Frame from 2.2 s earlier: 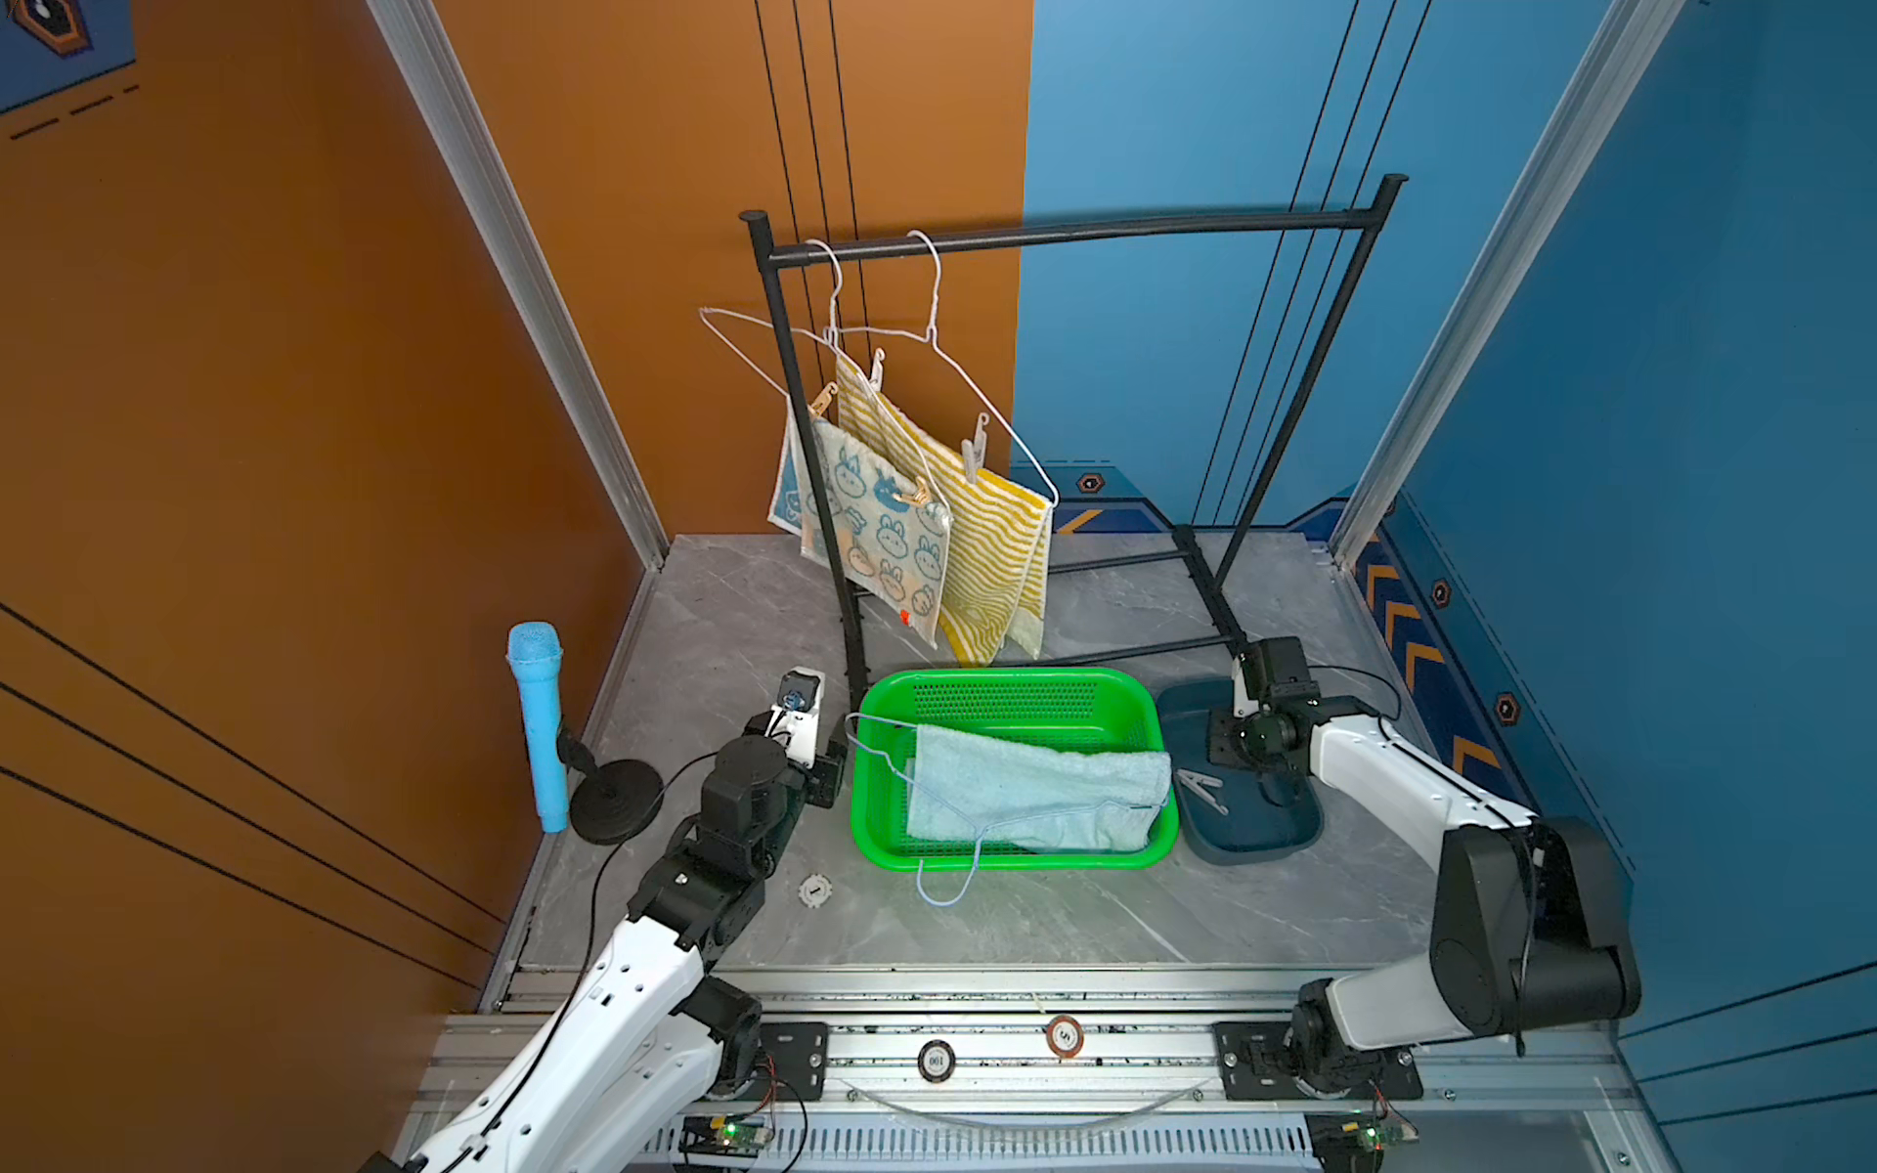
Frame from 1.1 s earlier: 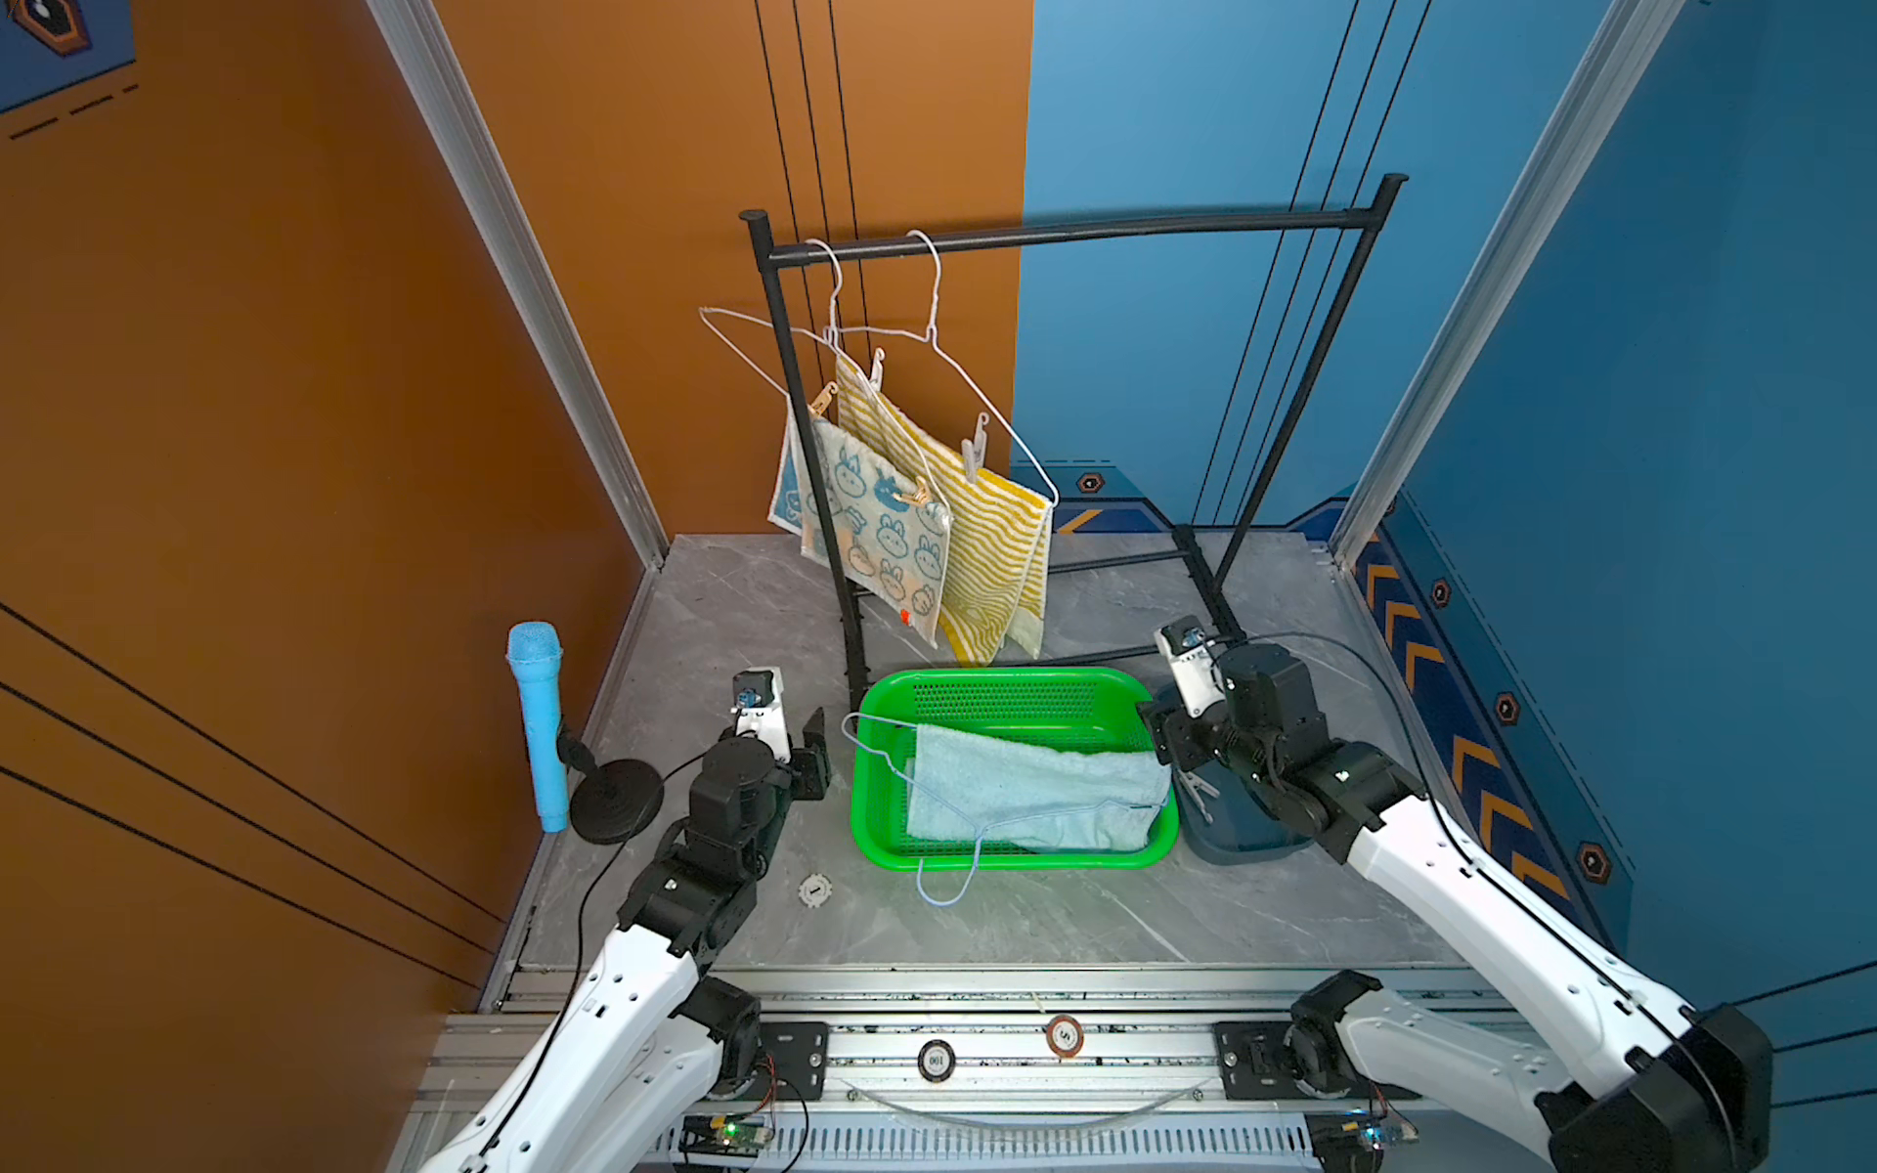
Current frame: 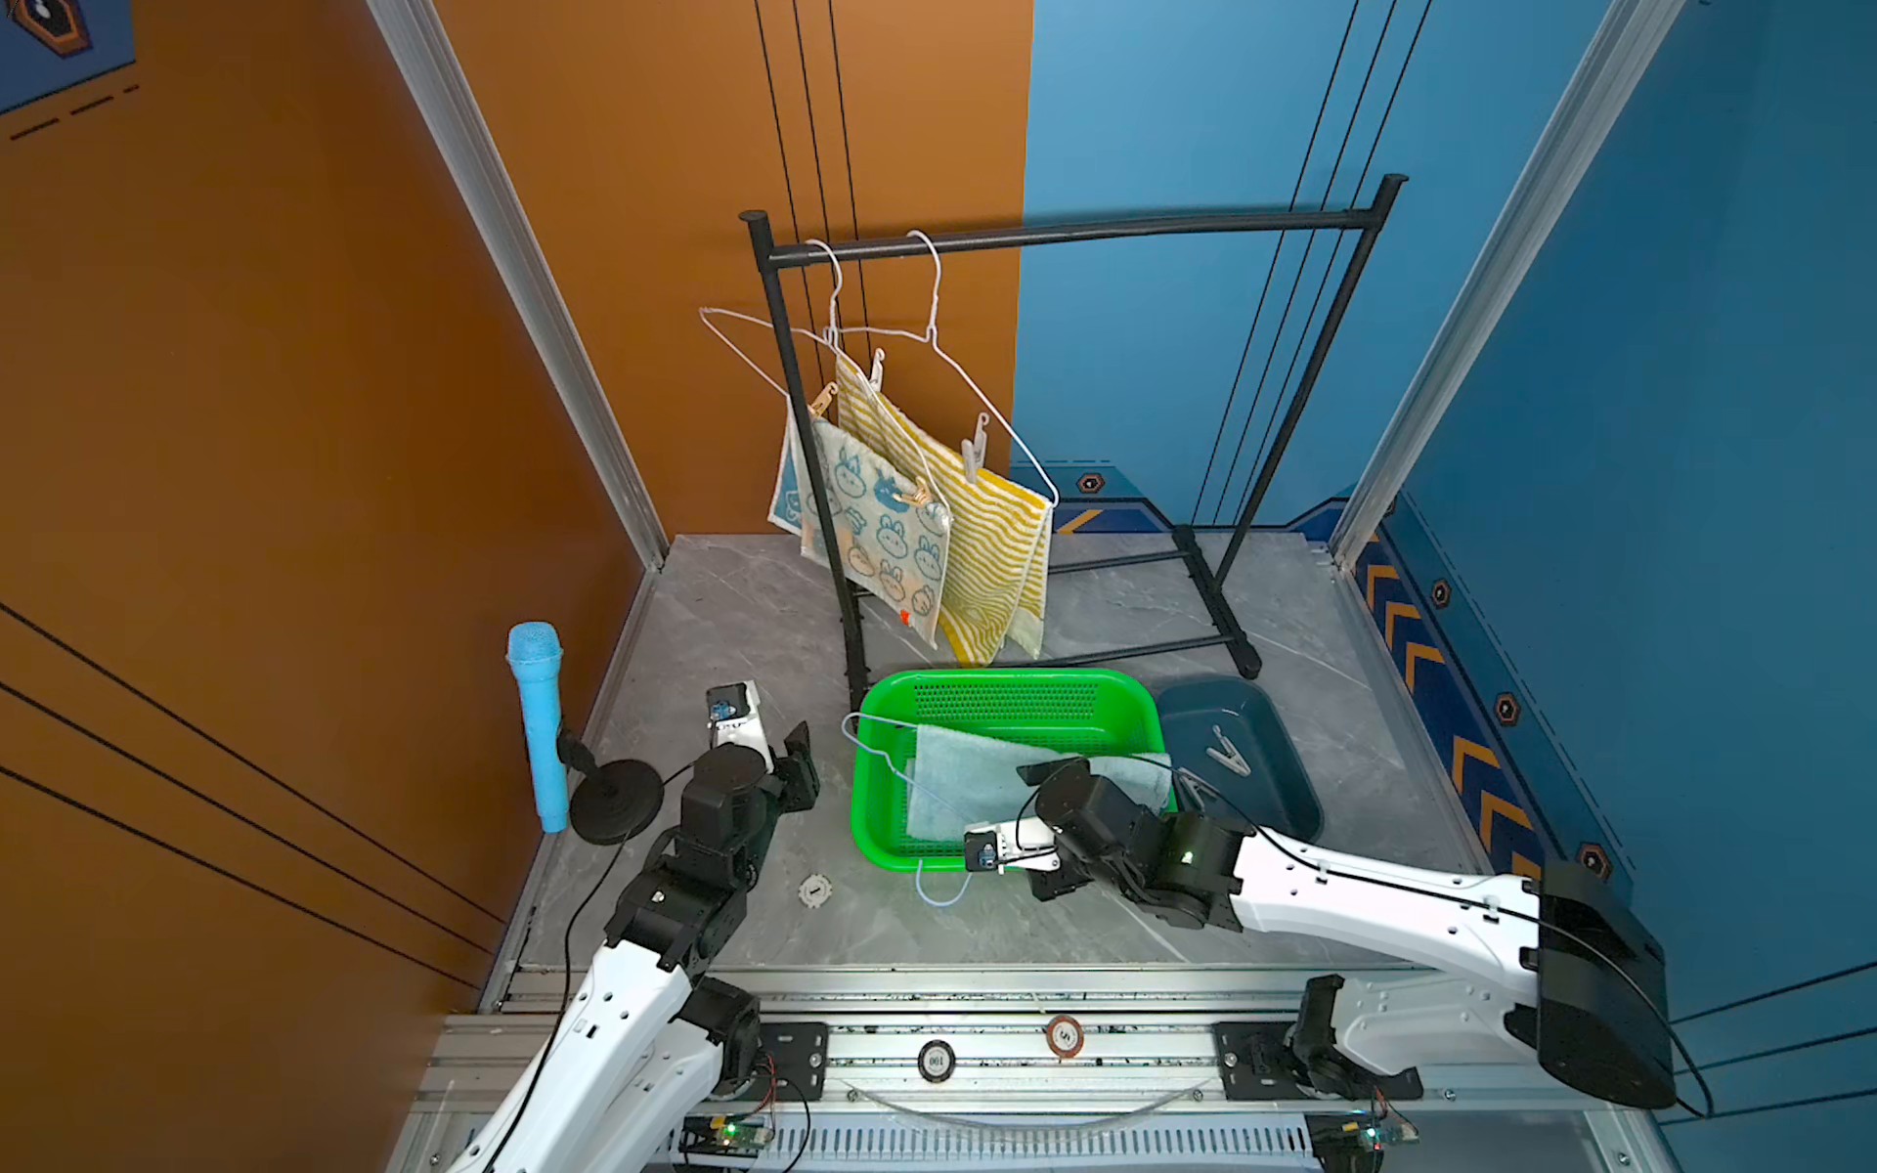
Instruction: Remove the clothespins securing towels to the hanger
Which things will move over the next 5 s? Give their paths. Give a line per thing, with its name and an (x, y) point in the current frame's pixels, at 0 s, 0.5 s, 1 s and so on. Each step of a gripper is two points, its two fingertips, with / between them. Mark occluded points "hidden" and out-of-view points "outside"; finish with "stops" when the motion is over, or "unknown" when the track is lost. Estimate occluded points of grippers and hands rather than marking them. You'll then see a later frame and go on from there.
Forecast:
pale blue wire hanger: (991, 786) (991, 786) (994, 778) (1005, 763) (1025, 738) (1045, 724) (1059, 724) stops
robot's left gripper: (754, 734)/(803, 727) (749, 735)/(798, 727) (750, 736)/(799, 728) (748, 730)/(796, 723) (787, 711)/(824, 709) (899, 698)/(928, 699) (931, 710)/(956, 711) (933, 725)/(966, 731) (929, 739)/(962, 744) (929, 733)/(965, 741) (949, 723)/(963, 727)
robot's right gripper: (1027, 847)/(1023, 770) (1009, 833)/(1004, 773) (1003, 812)/(1002, 789) (1012, 786)/(1012, 784) (1032, 723)/(1032, 721) (1054, 734)/(1055, 732) (1071, 718)/(1072, 716) stops

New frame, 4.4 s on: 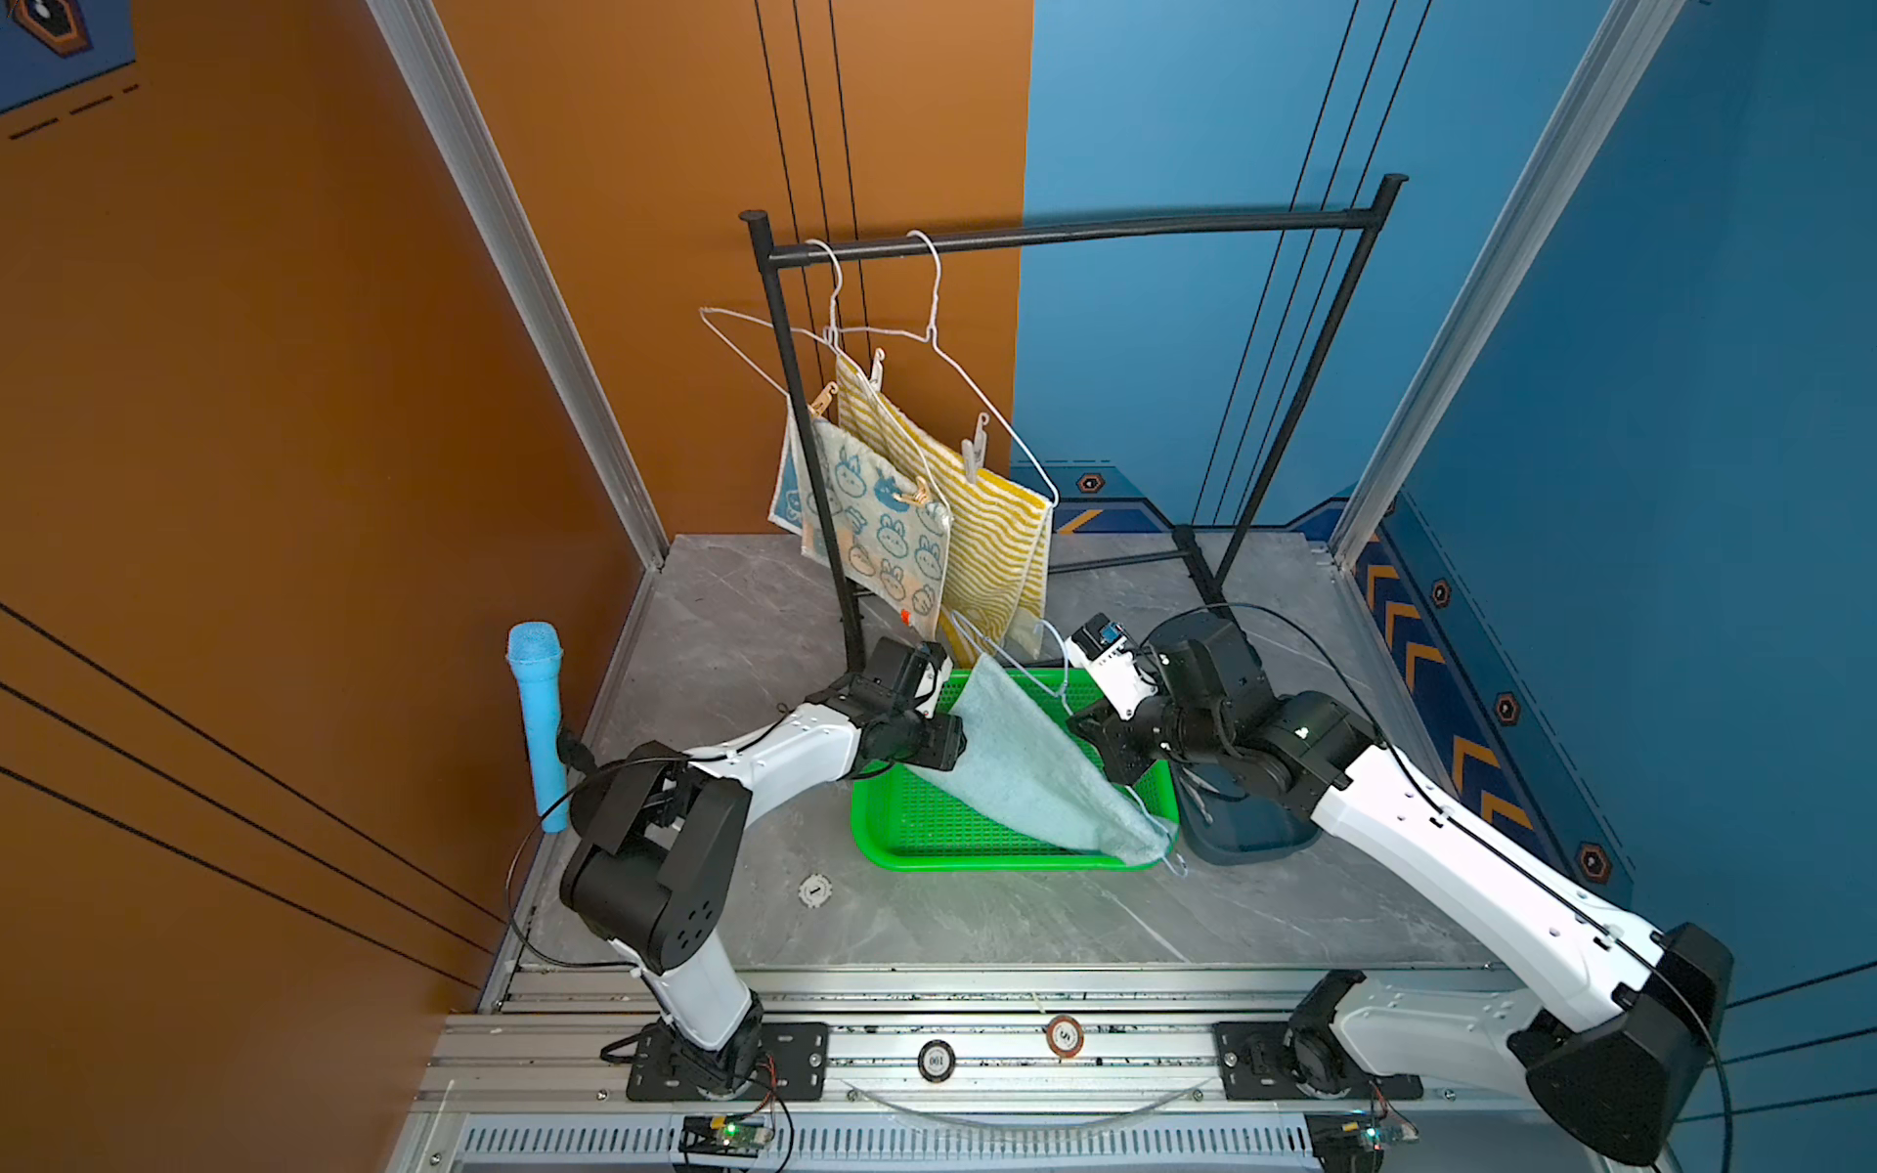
light blue towel: (1032, 768) (1032, 768) (1033, 768) (1031, 763) (1025, 745) (1013, 699) (919, 644) (890, 647) (1003, 677) (1038, 777) (1015, 789)
pale blue wire hanger: (1067, 721) (1067, 721) (1068, 721) (1072, 721) (1073, 721) (1075, 721) (1086, 719) (1104, 716) (1144, 707) (1161, 701) (1161, 698)
robot's left gripper: (928, 738)/(963, 745) (944, 722)/(966, 728) (959, 724)/(960, 724) (967, 699)/(968, 699) (964, 648)/(965, 649) (955, 565)/(956, 566) (885, 460)/(887, 461) (898, 438)/(899, 439) (993, 543)/(994, 544) (982, 681)/(983, 682) (883, 722)/(904, 727)
robot's right gripper: (1072, 723)/(1073, 722) (1072, 723)/(1073, 722) (1071, 721)/(1073, 720) (1078, 716)/(1080, 715) (1078, 716)/(1080, 714) (1080, 716)/(1081, 715) (1087, 712)/(1089, 711) (1096, 714)/(1097, 713) (1144, 703)/(1146, 702) (1160, 698)/(1161, 697) (1160, 690)/(1162, 689)

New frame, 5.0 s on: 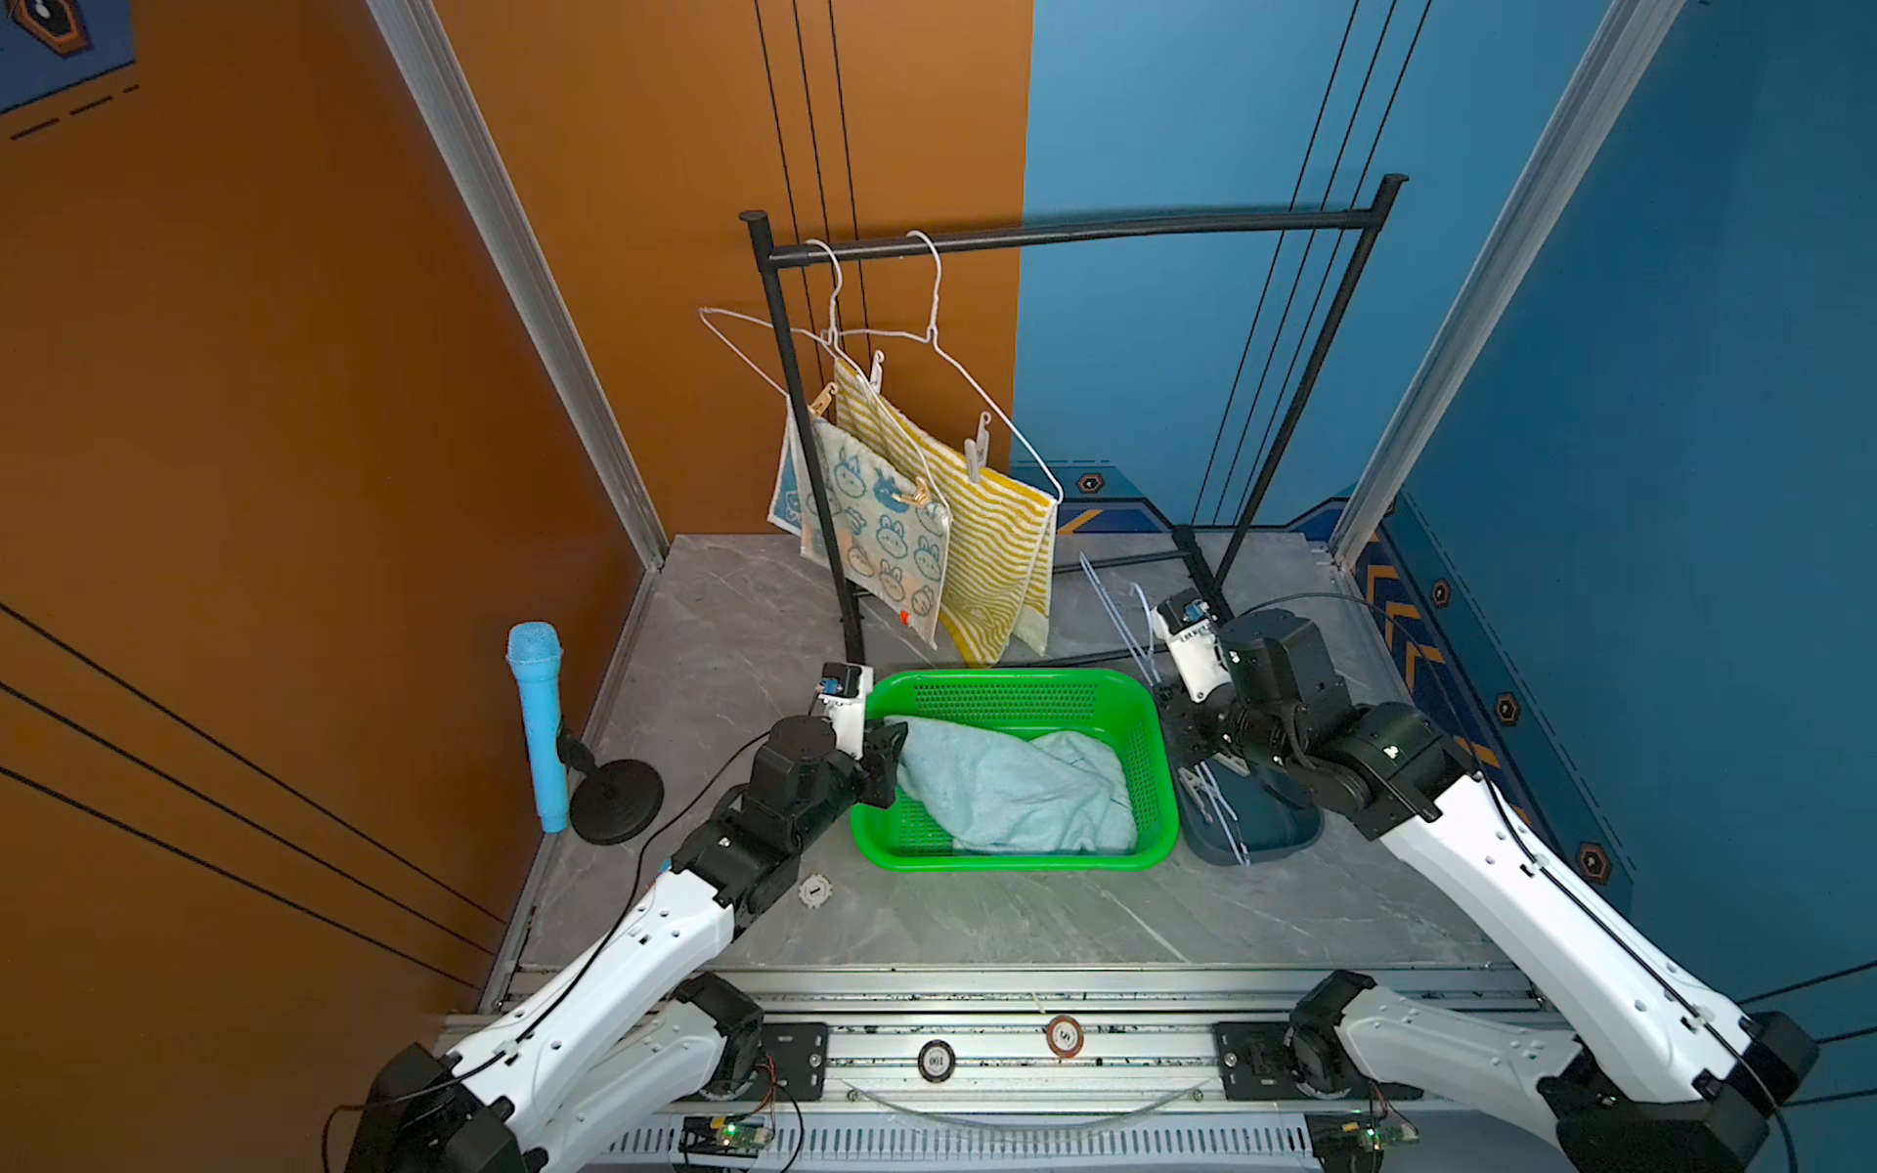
pale blue wire hanger: (1161, 698) (1127, 714) (1092, 730) (1072, 742) (1062, 748) (1062, 748) (1061, 744) (1051, 740) (1037, 738) (1035, 728) (1062, 714)
white clothespin: (877, 372) (888, 368) (898, 364) stops
pale grey clothespin: (977, 446) (959, 454) (942, 462) (925, 462) (920, 462) (933, 463) stops
robot's left gripper: (883, 722)/(904, 727) (830, 686)/(865, 695) (906, 640)/(932, 667) (1001, 661)/(1012, 715) (1024, 677)/(1024, 724) (1027, 688)/(1026, 706) (1024, 702)/(1023, 706) (1014, 707)/(1013, 711) (993, 707)/(993, 711) (988, 703)/(988, 706) (986, 679)/(988, 705)
robot's right gripper: (1160, 690)/(1162, 689) (1144, 695)/(1145, 694) (1100, 725)/(1101, 724) (1072, 742)/(1073, 741) (1068, 747)/(1069, 746) (1066, 748)/(1068, 747) (1063, 748)/(1067, 743) (1070, 751)/(1101, 716) (1102, 797)/(1149, 733) (1106, 801)/(1122, 774) (1115, 786)/(1116, 784)

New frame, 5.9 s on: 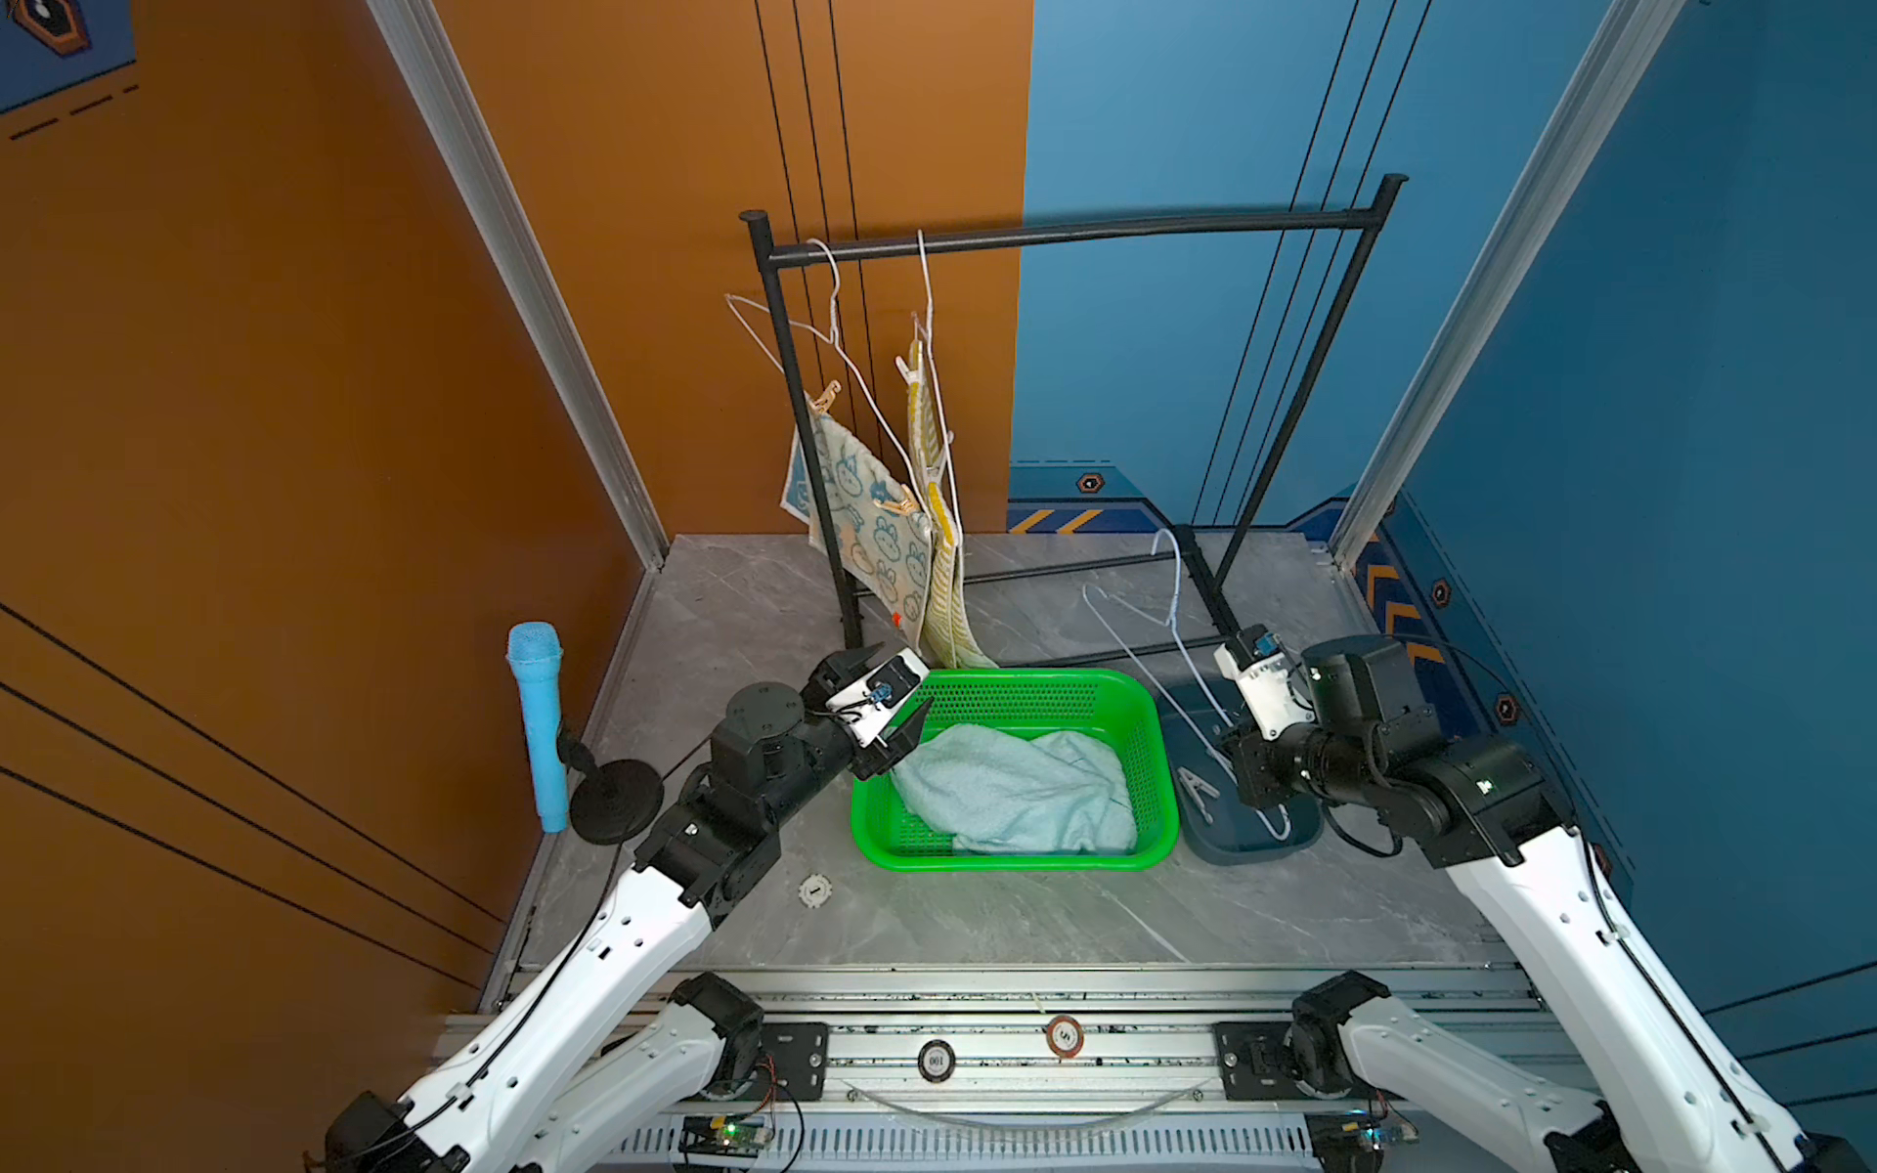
pale blue wire hanger: (1182, 683) (1192, 545) (1182, 405) (1185, 370) (1190, 345) (1215, 351) (1246, 354) (1241, 349) (1227, 347) stops
robot's left gripper: (882, 647)/(927, 698) (801, 671)/(871, 718) (788, 670)/(861, 715) stops
robot's right gripper: (1219, 742)/(1222, 741) (1220, 607)/(1222, 606) (1198, 489)/(1201, 489) (1202, 419)/(1204, 419) (1197, 426)/(1200, 426) (1189, 425)/(1225, 430) (1220, 415)/(1302, 407) (1116, 479)/(1208, 445) (980, 526)/(1057, 487) (931, 515)/(989, 490) (975, 479)/(1005, 471)

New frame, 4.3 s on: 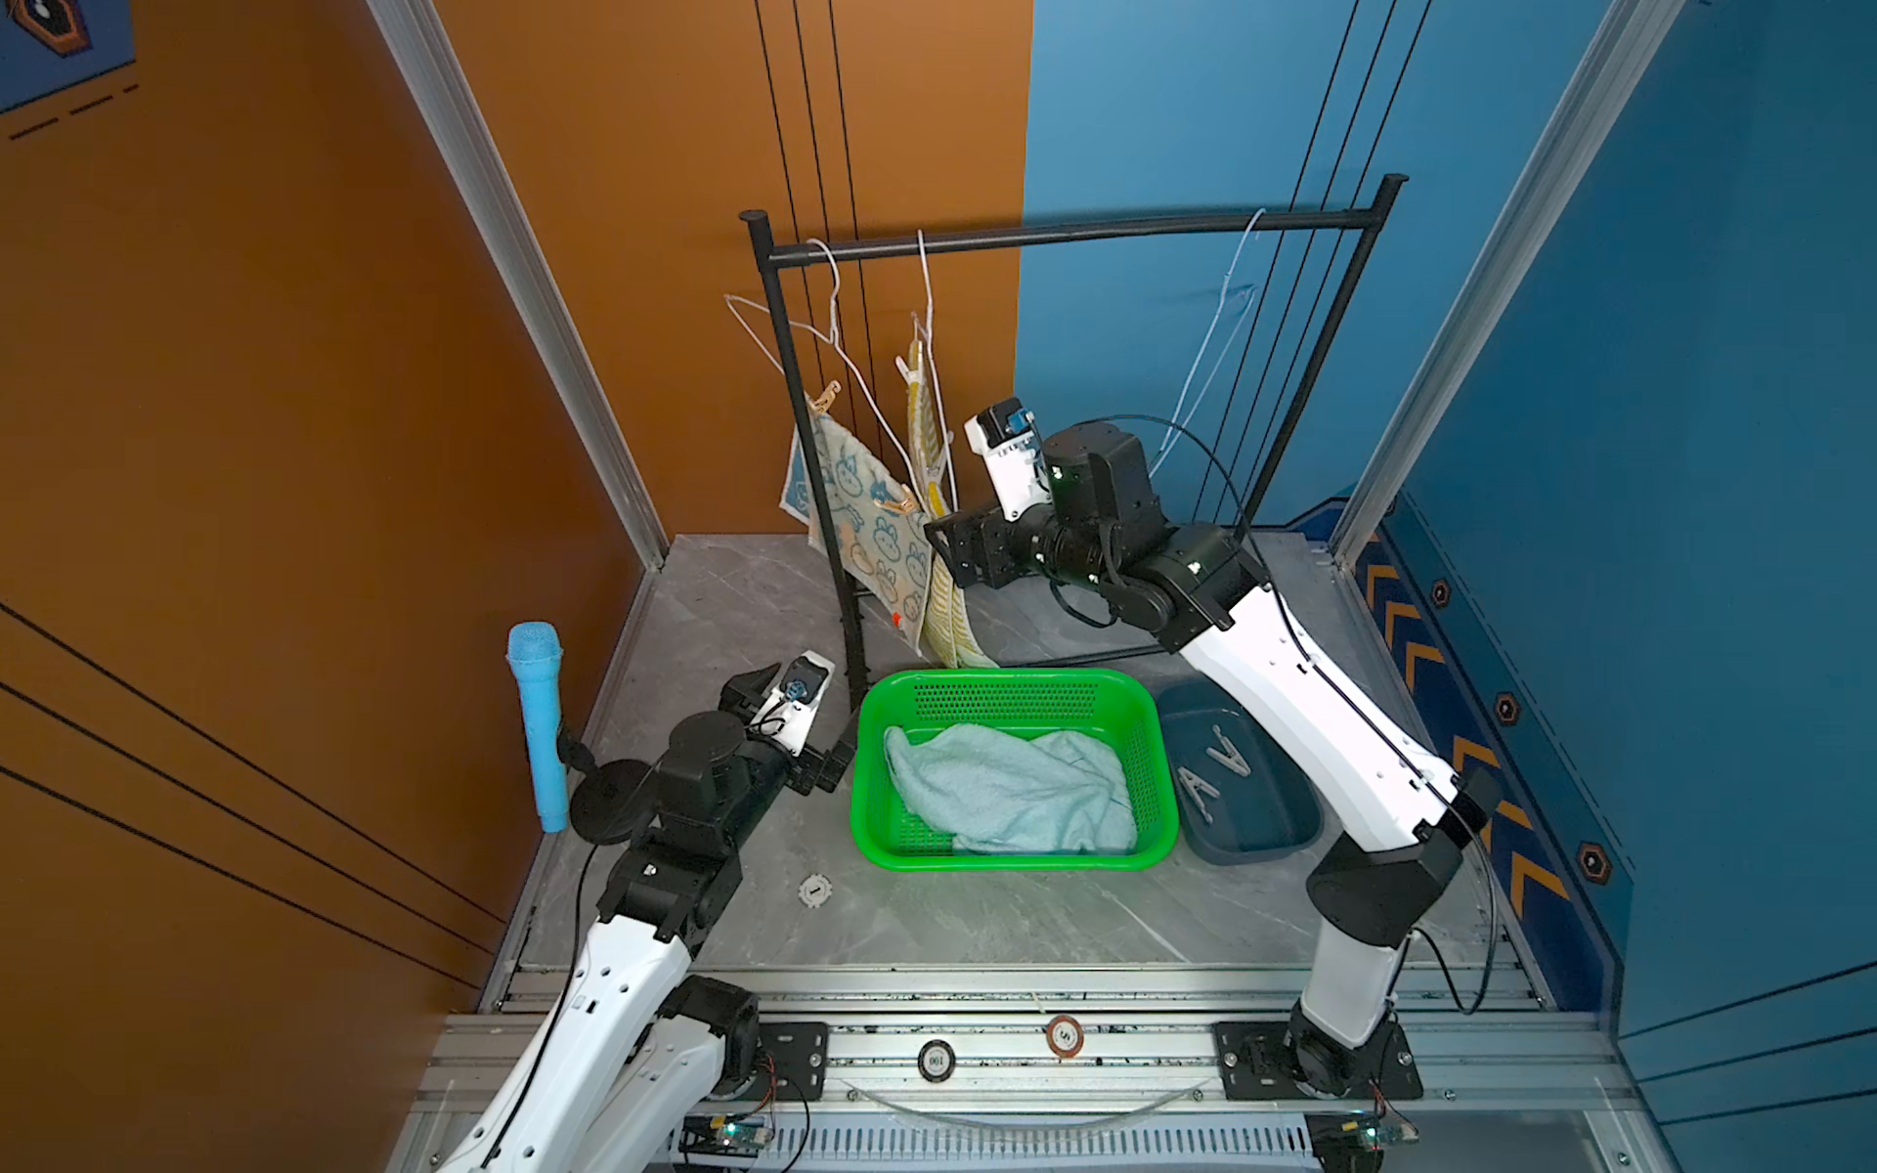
yellow striped towel: (938, 516) (942, 525) (954, 527) (984, 532) (1006, 521) (1012, 508) (1059, 535) (1123, 583) (1102, 657) (1033, 678) (1002, 686)
white wire hanger: (935, 384) (935, 381) (938, 379) (966, 374) (981, 348) (997, 320) (1054, 332) (1138, 365) (1101, 452) (1021, 484) (988, 497)
white clothespin: (906, 369) (903, 367) (893, 369) (928, 372) (943, 354) (955, 327) (997, 342) (1054, 377) (1008, 460) (919, 502) (894, 514)
pale grey clothespin: (938, 463) (953, 457) (961, 455) (985, 455) (1003, 426) (1019, 406) (1083, 436) (1181, 496) (1158, 561) (1080, 575) (1052, 578)
robot's right gripper: (931, 528)/(997, 496) (960, 483)/(998, 472) (992, 476)/(1002, 473) (1009, 468)/(1011, 468) (1030, 426)/(1032, 426) (1036, 395)/(1038, 394) (1128, 421)/(1131, 420) (1240, 502)/(1242, 501) (1217, 581)/(1219, 579) (1126, 571)/(1127, 570) (1095, 577)/(1096, 576)

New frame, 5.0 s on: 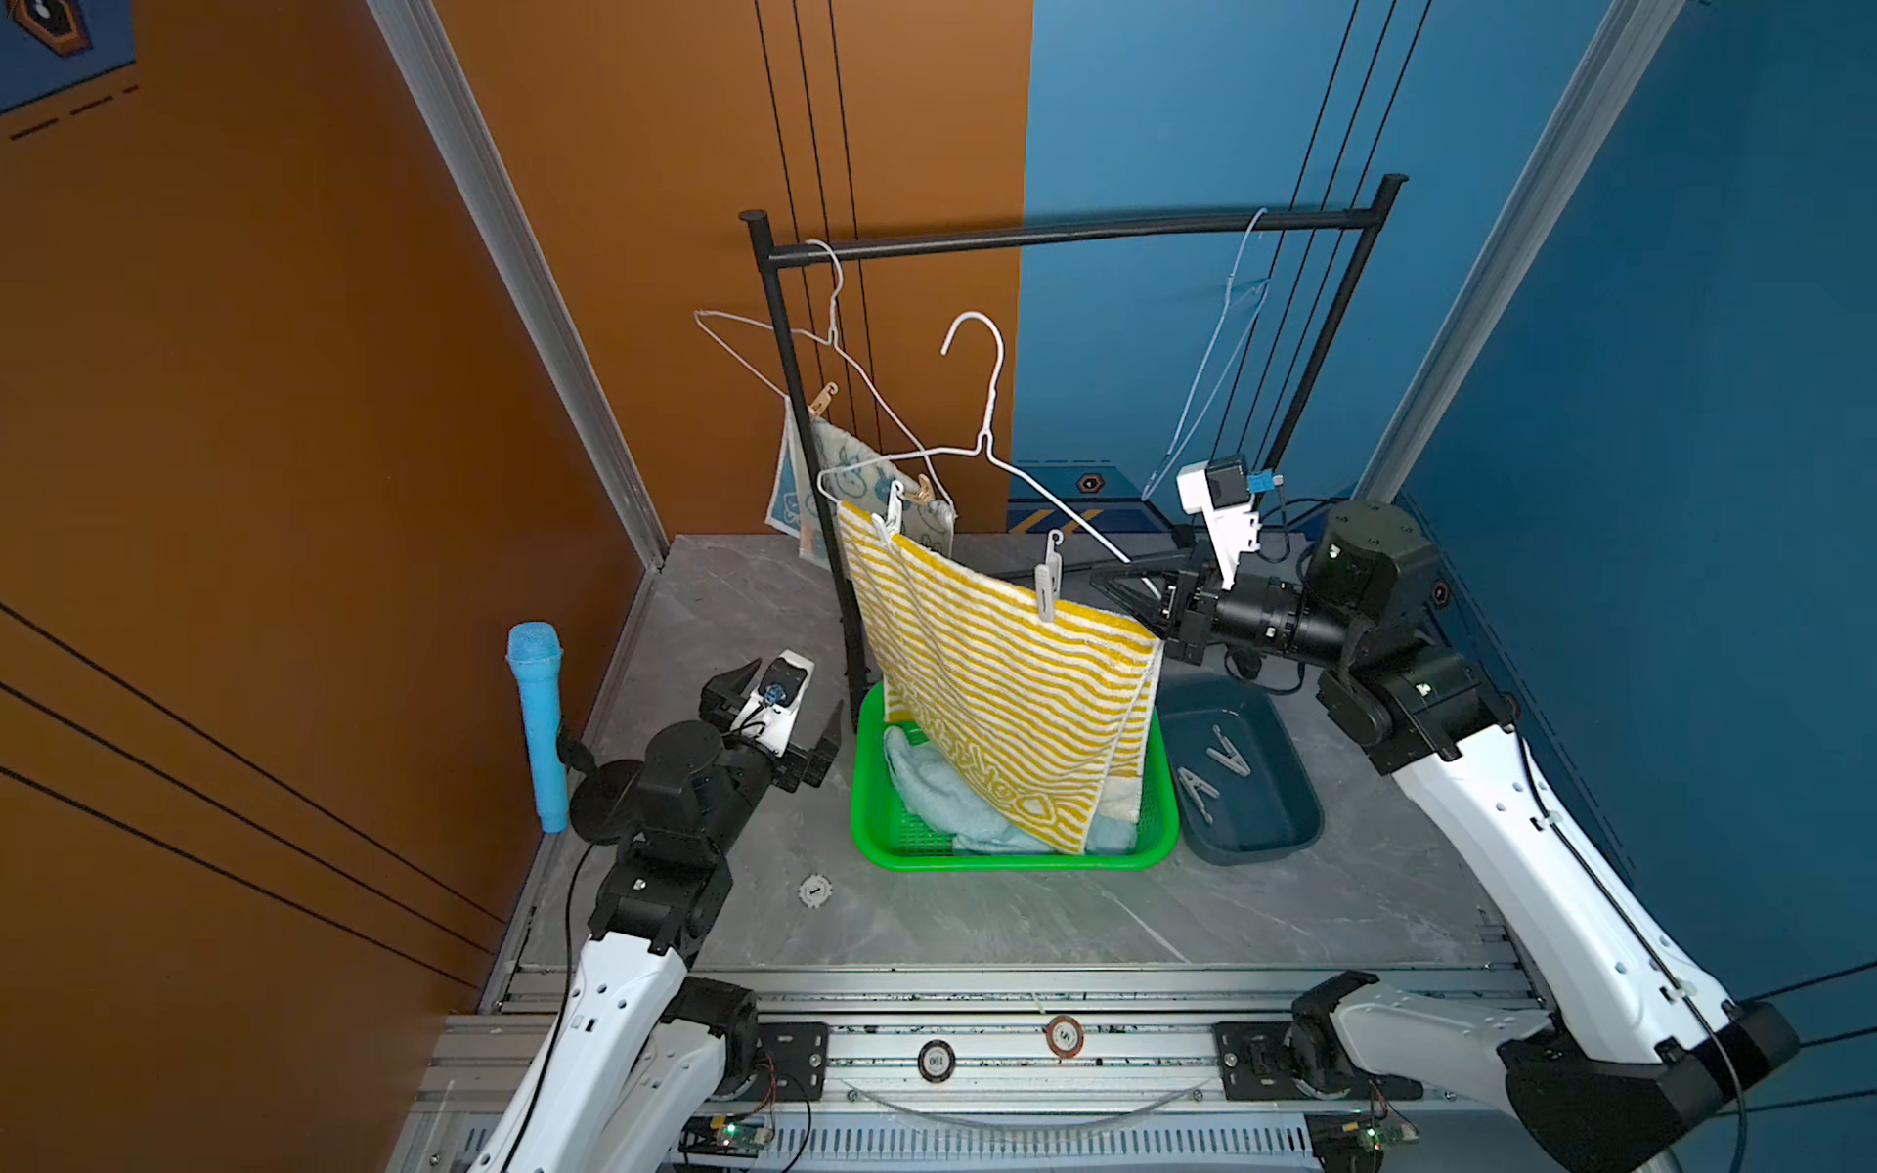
yellow striped towel: (1000, 683) (1027, 718) (1028, 739) (1032, 751) stops
white wire hanger: (985, 493) (1029, 551) (1022, 581) (1017, 601) (1011, 616) (1006, 626) (1007, 633) stops
white clothespin: (892, 510) (935, 569) (930, 601) (930, 625) hidden hidden hidden hidden hidden hidden hidden
pale grey clothespin: (1050, 575) (1085, 630) (1081, 657) (1079, 671) stops
robot's left gripper: (761, 664)/(837, 703) (785, 644)/(842, 679) (860, 534)/(902, 590) (949, 535)/(968, 605) (976, 574)/(979, 600) (977, 586)/(978, 589) (980, 609)/(981, 611) (964, 624)/(964, 627) stops
robot's right gripper: (1095, 574)/(1096, 572) (1127, 632)/(1128, 631) (1125, 653)/(1126, 652) (1122, 672)/(1122, 671) (1117, 679)/(1117, 677) (1112, 687)/(1113, 684) (1115, 709)/(1140, 654) (1093, 786)/(1127, 688) (1067, 764)/(1103, 673) (1050, 735)/(1091, 651) (1038, 749)/(1071, 663)

